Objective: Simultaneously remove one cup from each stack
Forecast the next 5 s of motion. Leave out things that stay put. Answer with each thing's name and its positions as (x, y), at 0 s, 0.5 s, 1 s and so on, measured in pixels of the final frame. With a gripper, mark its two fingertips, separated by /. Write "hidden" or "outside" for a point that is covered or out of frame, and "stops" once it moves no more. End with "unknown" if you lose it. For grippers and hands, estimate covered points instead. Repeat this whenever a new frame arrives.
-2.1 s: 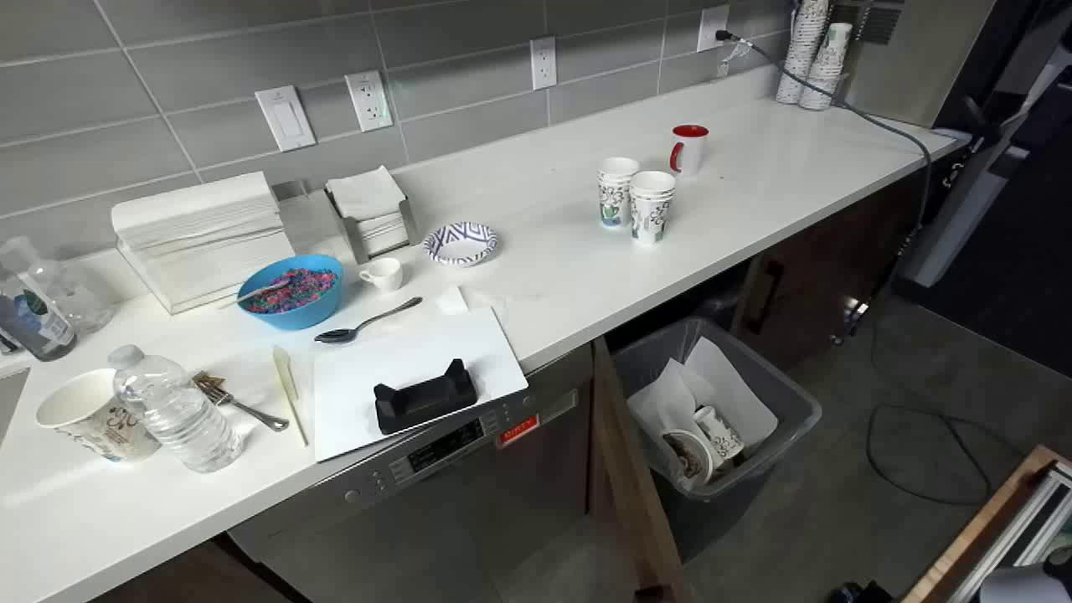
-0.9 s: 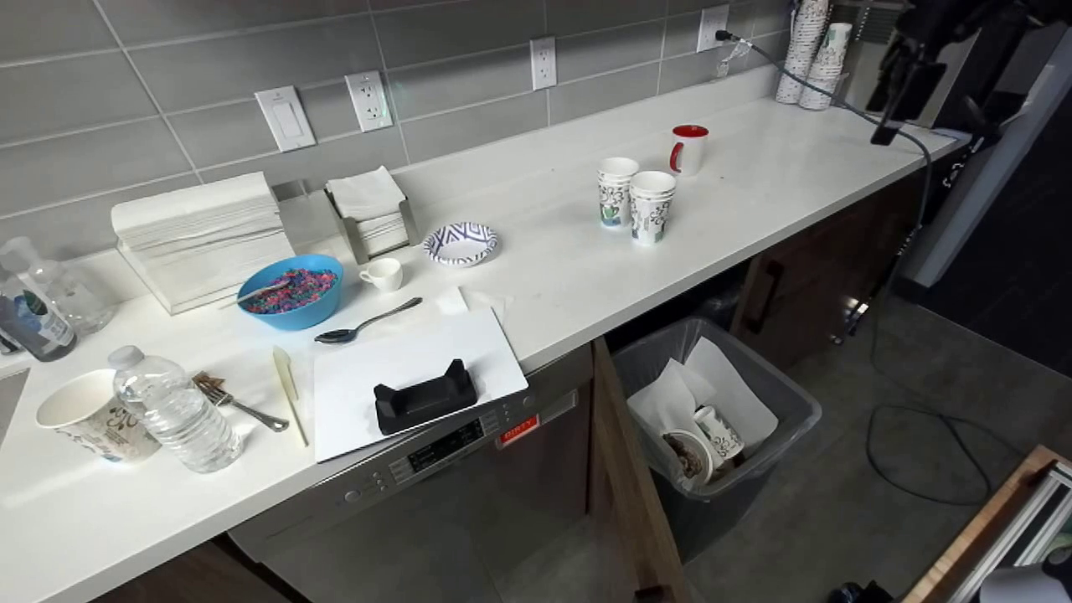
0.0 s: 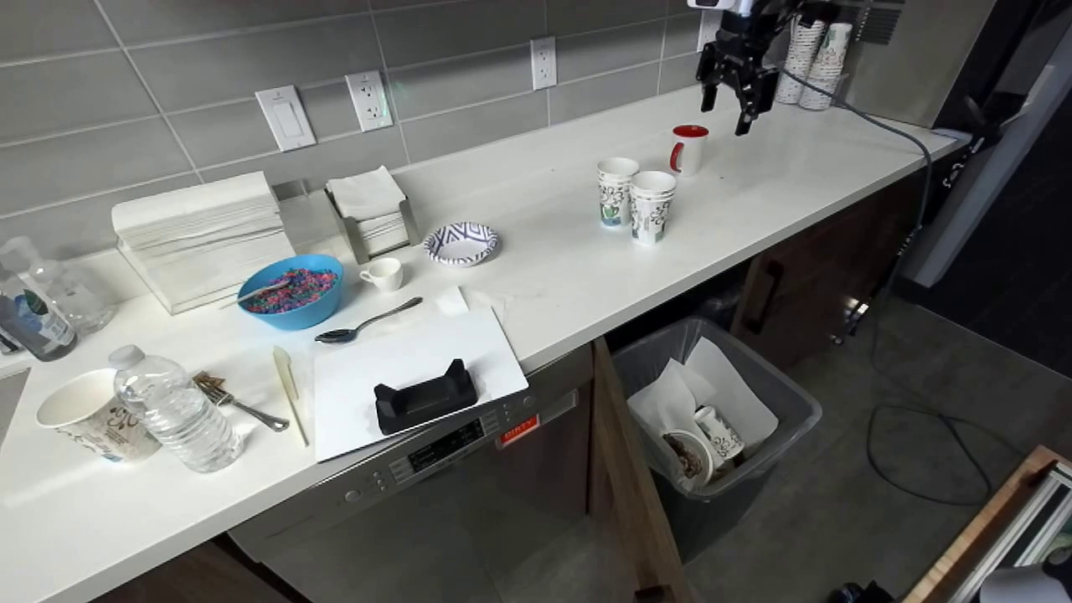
gripper: (710, 111)/(743, 133) (686, 111)/(724, 129) (641, 106)/(671, 133) (627, 135)/(656, 160) (619, 141)/(649, 166) (614, 150)/(642, 173) (616, 153)/(642, 174) (621, 158)/(645, 175) (623, 167)/(643, 181) (628, 173)/(635, 178) (627, 171)/(633, 175)

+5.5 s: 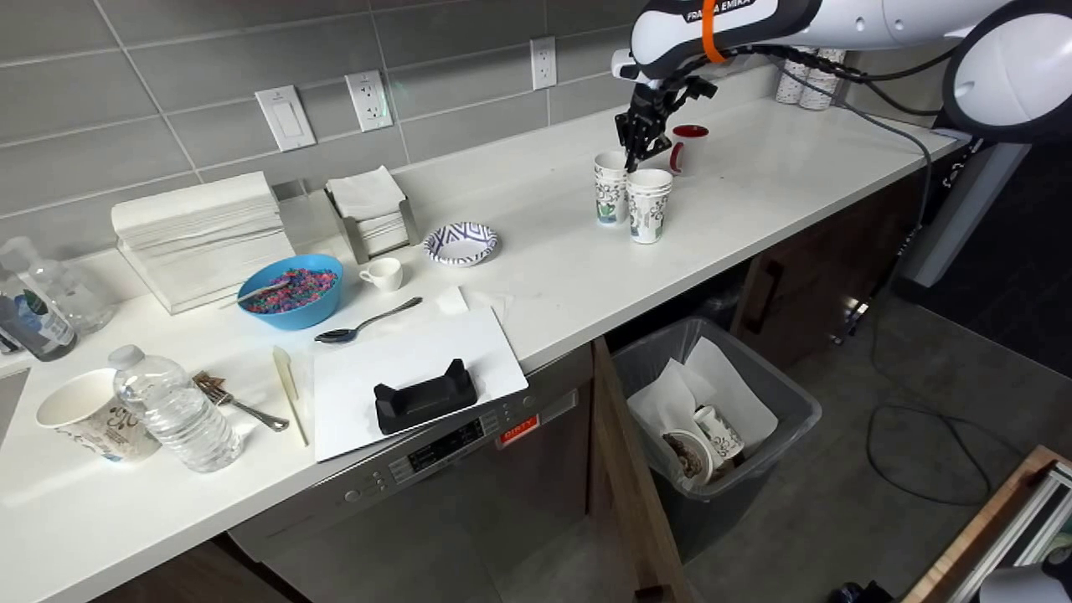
gripper: (630, 170)/(631, 171) (627, 168)/(633, 172) (620, 161)/(641, 175) (619, 149)/(641, 165) (621, 149)/(640, 163) (622, 159)/(639, 172) (625, 168)/(640, 178) stops

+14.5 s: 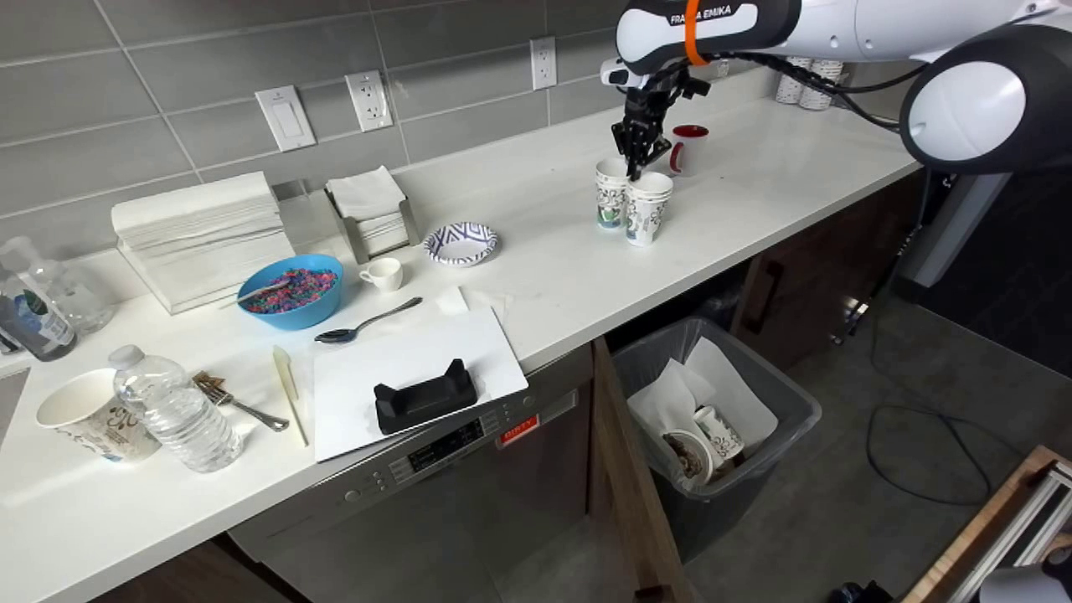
stack of patterned paper cups with green logo: (613, 194) (614, 194) (614, 194) (615, 194) (618, 197) (619, 199) (618, 195) (617, 191) (618, 183) (615, 172) (585, 181)
stack of patterned paper cups: (647, 208) (647, 208) (648, 208) (648, 208) (650, 212) (651, 215) (650, 211) (649, 207) (650, 198) (649, 188) (619, 201)
gripper: (632, 178)/(635, 179) (632, 178)/(635, 179) (632, 171)/(634, 172) (635, 176)/(638, 178) (639, 182)/(642, 184) (638, 183)/(640, 184) (635, 177)/(637, 178) (634, 174)/(636, 175) (636, 165)/(638, 166) (639, 153)/(641, 154) (608, 163)/(610, 164)

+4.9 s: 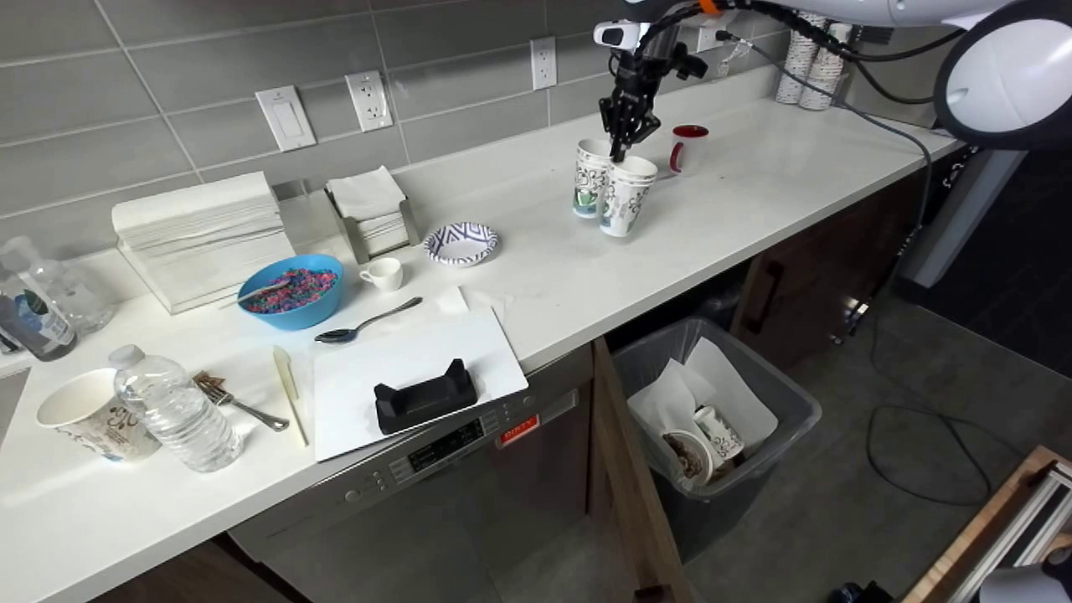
stack of patterned paper cups with green logo: (591, 178) (566, 190) (570, 198) (575, 206) (586, 202) (597, 196) (614, 193) (635, 197) (644, 198) stops
stack of patterned paper cups: (626, 196) (598, 213) (599, 220) (601, 227) (610, 222) (621, 216) (640, 213) (666, 217) (677, 218) (683, 217) (685, 214)
gripper: (617, 160)/(619, 161) (596, 176)/(598, 178) (597, 188)/(598, 189) (606, 201)/(607, 202) (616, 197)/(617, 199) (627, 187)/(628, 189) (641, 179)/(642, 180) (659, 182)/(661, 183) (670, 185)/(672, 185) stops

